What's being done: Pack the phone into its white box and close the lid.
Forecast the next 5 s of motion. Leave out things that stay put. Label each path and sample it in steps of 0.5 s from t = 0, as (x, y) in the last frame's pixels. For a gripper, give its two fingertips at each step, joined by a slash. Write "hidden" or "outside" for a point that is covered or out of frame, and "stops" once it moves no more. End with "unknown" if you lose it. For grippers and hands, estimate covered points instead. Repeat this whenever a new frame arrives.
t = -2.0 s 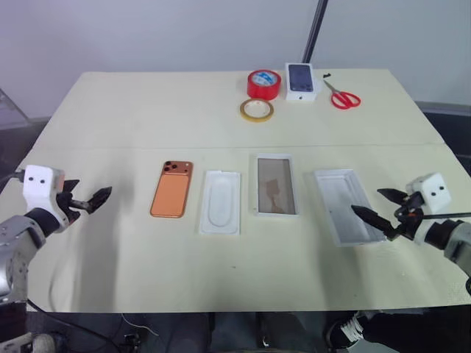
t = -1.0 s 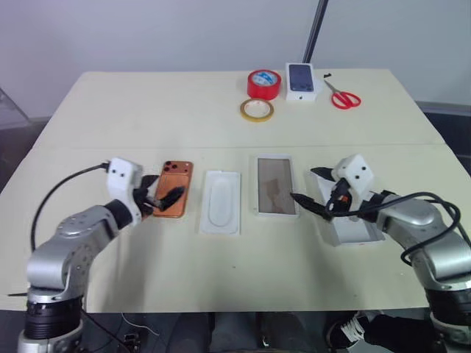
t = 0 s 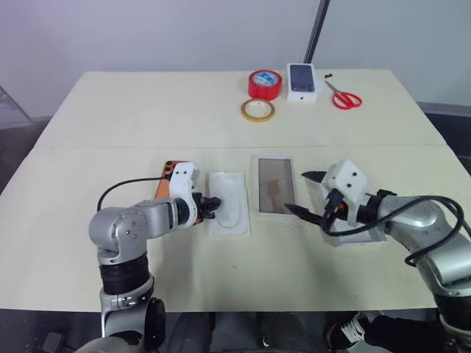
orange phone: (171, 189) (171, 189) (171, 189) (171, 189) (171, 189) (171, 189) (171, 189) (170, 189) (167, 190) (173, 190) (183, 188)
white moulded insert tray: (229, 204) (221, 190) (199, 160) (220, 165) (236, 182) (243, 189) stops
white box base with brown interior: (276, 185) (276, 185) (259, 203) (243, 190) stops
left gripper: (221, 201)/(217, 205) (209, 186)/(210, 198) (185, 158)/(185, 167) (206, 163)/(207, 173) (228, 170)/(223, 178) (213, 164)/(209, 170) (189, 196)/(173, 185) (182, 199)/(169, 191) (160, 185)/(152, 189) (182, 191)/(171, 196) (191, 194)/(184, 199)
right gripper: (284, 204)/(301, 174) (276, 228)/(279, 207) (258, 238)/(259, 234) (237, 224)/(244, 193) (259, 208)/(267, 178) (261, 173)/(263, 171) (238, 169)/(241, 166) (219, 179)/(222, 175) (185, 193)/(188, 189) (183, 200)/(186, 196) (189, 199)/(191, 196)

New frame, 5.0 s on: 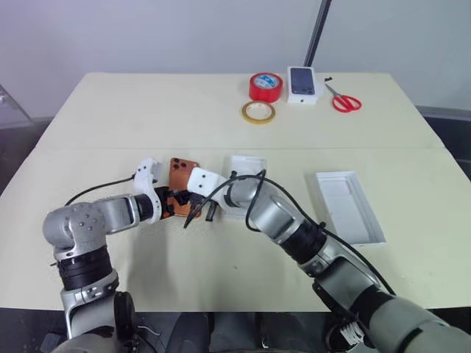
orange phone: (183, 188) (180, 188) (183, 182) (227, 182) (247, 183) (247, 185) (254, 189) (270, 196) (299, 218) (294, 221) (294, 221)
white moulded insert tray: (245, 188) (245, 188) (246, 185) (247, 186) (247, 187) (247, 187) (254, 190) (271, 197) (300, 218) (294, 221) (294, 221)
white box base with brown interior: (245, 188) (245, 188) (246, 186) (247, 187) (247, 188) (247, 188) (254, 190) (271, 198) (300, 219) (294, 222) (294, 222)
white box lid with orange phone picture: (349, 207) (349, 207) (349, 207) (349, 207) (349, 207) (349, 207) (349, 207) (349, 207) (349, 207) (349, 207) (316, 194)
left gripper: (191, 194)/(184, 199) (188, 185)/(180, 193) (184, 183)/(178, 189) (228, 183)/(222, 189) (256, 181)/(244, 188) (246, 176)/(233, 183) (227, 177)/(223, 182) (249, 189)/(247, 193) (275, 209)/(272, 213) (251, 191)/(246, 186) (237, 187)/(231, 181)
right gripper: (189, 199)/(191, 196) (187, 207)/(189, 202) (202, 198)/(205, 193) (257, 194)/(259, 191) (281, 190)/(283, 187) (283, 188)/(285, 185) (283, 189)/(286, 185) (282, 196)/(285, 190) (310, 215)/(313, 208) (325, 208)/(339, 203) (299, 195)/(314, 188)

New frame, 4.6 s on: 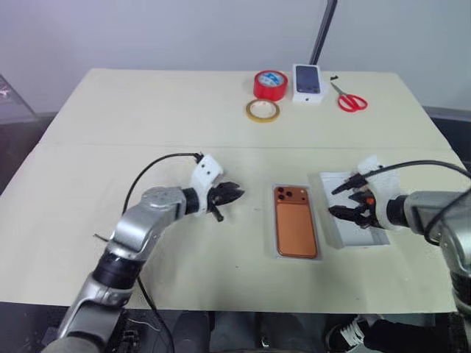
white box lid with orange phone picture: (349, 207) (308, 191) (267, 175) (251, 190) (282, 212) (293, 218) (296, 220) stops
left gripper: (244, 191)/(239, 185) (235, 185)/(229, 180) (225, 180)/(220, 174) (238, 183)/(233, 176) (278, 199)/(274, 189) (273, 209)/(269, 200) (262, 216)/(259, 208) (272, 216)/(269, 209) (266, 209)/(263, 202) (251, 196)/(248, 189) (237, 184)/(233, 177)
right gripper: (328, 210)/(348, 197) (291, 191)/(305, 185) (254, 173)/(263, 173) (251, 176)/(258, 180) (305, 185)/(309, 188) (318, 195)/(323, 190) (322, 205)/(327, 195) (319, 210)/(323, 201) (318, 212)/(322, 204) (317, 209)/(321, 204) (316, 207)/(321, 204)

